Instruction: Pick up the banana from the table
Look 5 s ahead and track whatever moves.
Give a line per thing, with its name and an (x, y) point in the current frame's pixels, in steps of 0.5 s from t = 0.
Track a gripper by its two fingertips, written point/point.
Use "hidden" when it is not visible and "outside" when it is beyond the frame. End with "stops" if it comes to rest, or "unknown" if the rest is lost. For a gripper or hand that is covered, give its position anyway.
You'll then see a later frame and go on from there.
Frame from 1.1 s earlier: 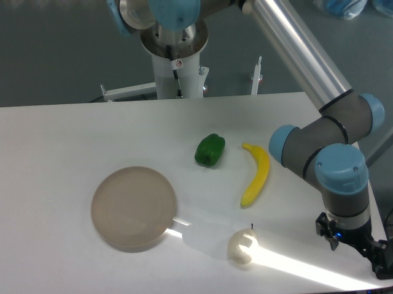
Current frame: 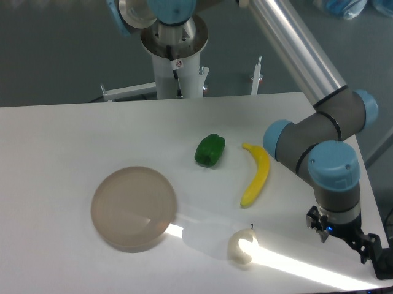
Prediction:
yellow banana: (258, 174) (258, 174) (258, 174) (258, 174) (258, 174) (258, 174) (258, 174) (258, 174) (267, 177) (282, 185) (296, 198)
gripper: (365, 261)/(328, 242) (360, 226)/(322, 208) (327, 191)/(292, 176) (306, 191)/(273, 178) (285, 181)/(255, 169) (275, 176)/(246, 164) (278, 176)/(249, 165) (271, 176)/(254, 170) (269, 176)/(258, 172) (295, 187)/(284, 184) (311, 203)/(299, 199)

